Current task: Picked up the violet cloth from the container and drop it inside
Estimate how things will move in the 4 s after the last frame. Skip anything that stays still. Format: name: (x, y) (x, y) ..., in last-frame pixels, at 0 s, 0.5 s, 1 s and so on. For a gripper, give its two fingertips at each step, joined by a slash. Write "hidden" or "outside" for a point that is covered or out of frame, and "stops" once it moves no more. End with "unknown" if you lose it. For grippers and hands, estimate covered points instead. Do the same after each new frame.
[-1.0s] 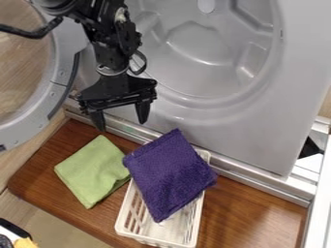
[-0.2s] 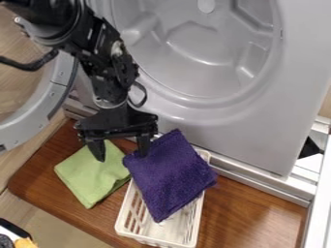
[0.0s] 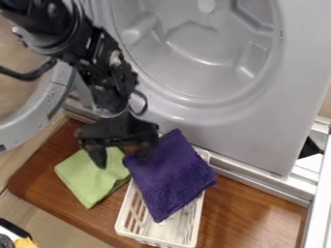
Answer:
violet cloth: (170, 174) (170, 176) (175, 177) (177, 167) (195, 165) (234, 174) (259, 194) (258, 199) (250, 198)
white plastic basket: (164, 194) (162, 193) (169, 193) (172, 187) (190, 187) (227, 200) (250, 218) (247, 221) (241, 218)
black robot gripper: (102, 168)/(145, 163) (115, 184)/(153, 182) (131, 186)/(154, 188) (134, 174)/(155, 176) (151, 169)/(170, 171) (186, 175)/(206, 178) (209, 192)/(229, 197) (207, 195)/(237, 201) (200, 193)/(241, 200)

